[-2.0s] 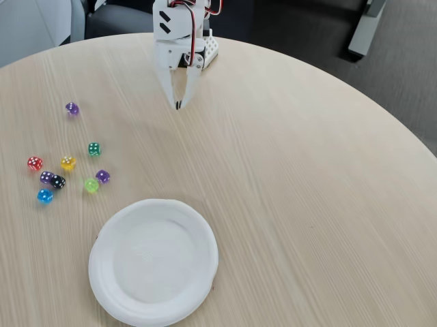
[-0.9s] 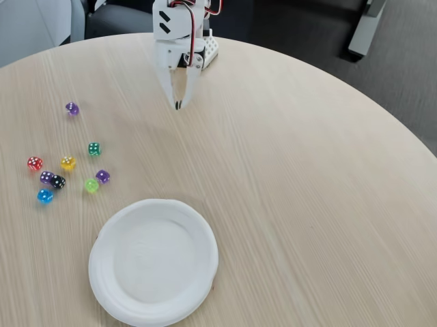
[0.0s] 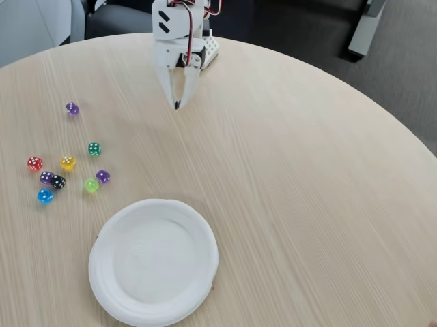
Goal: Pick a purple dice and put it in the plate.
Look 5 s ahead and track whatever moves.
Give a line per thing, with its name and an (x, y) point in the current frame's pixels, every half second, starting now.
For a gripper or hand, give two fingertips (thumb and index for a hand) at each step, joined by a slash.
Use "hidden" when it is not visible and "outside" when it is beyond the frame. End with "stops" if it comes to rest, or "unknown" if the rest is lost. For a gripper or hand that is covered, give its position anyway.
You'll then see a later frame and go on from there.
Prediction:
gripper: (175, 108)/(175, 108) (144, 99)/(144, 99) (120, 83)/(120, 83) (110, 71)/(110, 71) (66, 63)/(67, 65) (62, 81)/(64, 84) (41, 90)/(46, 98) (44, 108)/(46, 116) (73, 107)/(73, 114) (77, 106)/(74, 121) (80, 106)/(74, 123)

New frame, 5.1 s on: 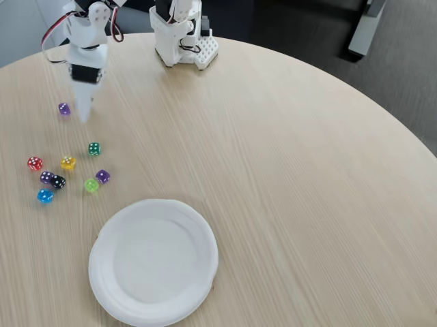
translucent purple die: (64, 109) (64, 109) (64, 109) (64, 109) (60, 110) (55, 111) (55, 112) hidden (53, 113) (53, 113) (48, 118)
human hand: outside outside outside (431, 293)/(436, 287) (430, 275)/(435, 271) (433, 270)/(436, 267) (432, 276)/(436, 272) outside outside (432, 266)/(436, 261) (434, 258)/(436, 255)
gripper: (87, 104)/(81, 122) (100, 99)/(95, 118) (103, 97)/(97, 115) (96, 99)/(89, 116) (68, 109)/(62, 125) (58, 111)/(51, 125) (67, 115)/(59, 127) (56, 112)/(47, 125) (64, 111)/(55, 124) (66, 114)/(55, 128) (50, 116)/(38, 129)

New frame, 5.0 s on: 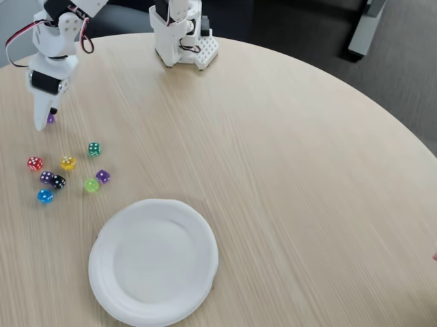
human hand: (434, 258)/(436, 255) outside outside outside outside outside outside outside outside outside (421, 275)/(427, 268)
gripper: (50, 116)/(38, 129) (50, 116)/(42, 125) (50, 116)/(46, 120) (49, 116)/(42, 126) (49, 116)/(42, 127) (60, 121)/(53, 132) (59, 121)/(54, 129) (53, 110)/(45, 119) (50, 104)/(41, 112) (54, 111)/(45, 120) (58, 119)/(51, 129)

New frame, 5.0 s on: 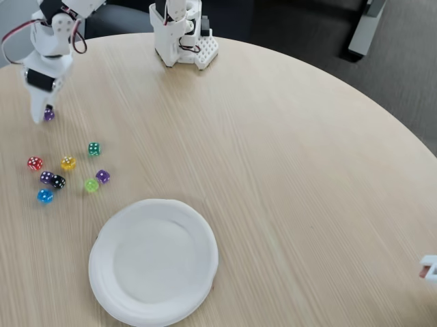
translucent purple die: (48, 114) (49, 119) (49, 119) hidden hidden hidden hidden hidden hidden (41, 109) (28, 97)
gripper: (58, 119)/(51, 129) (65, 128)/(59, 138) (64, 127)/(59, 137) (60, 120)/(54, 130) (60, 119)/(57, 124) (60, 119)/(58, 122) (59, 120)/(50, 132) (54, 114)/(44, 125) (51, 109)/(42, 119) (51, 108)/(49, 111) (33, 100)/(30, 102)

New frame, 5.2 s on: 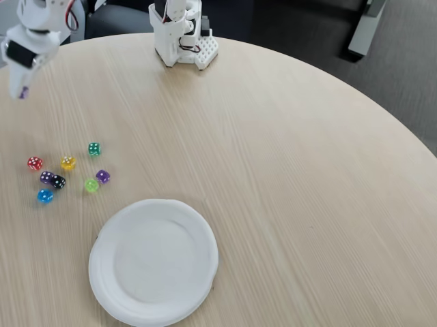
translucent purple die: (23, 93) (29, 95) (120, 117) (170, 113) (171, 128) (172, 148) (168, 184) (172, 223) (126, 274) stops
human hand: outside outside outside outside outside (389, 321)/(371, 317) (362, 299)/(344, 288) (377, 307)/(359, 293) (419, 326)/(404, 320) outside outside
gripper: (17, 92)/(14, 94) (4, 87)/(1, 88) (124, 127)/(124, 128) (171, 103)/(174, 103) (173, 108)/(176, 108) (171, 153)/(174, 154) (167, 188)/(171, 189) (163, 196)/(176, 197) (167, 171)/(167, 171) (172, 96)/(172, 96) (175, 104)/(175, 104)

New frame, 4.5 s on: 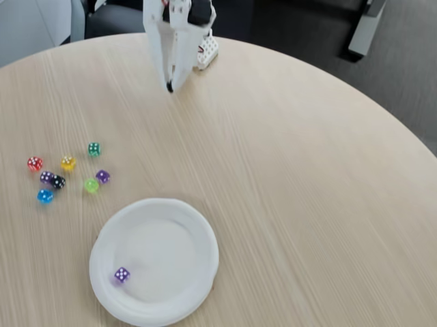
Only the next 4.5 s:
gripper: (172, 96)/(172, 96) (175, 104)/(175, 104) (177, 112)/(177, 112) stops

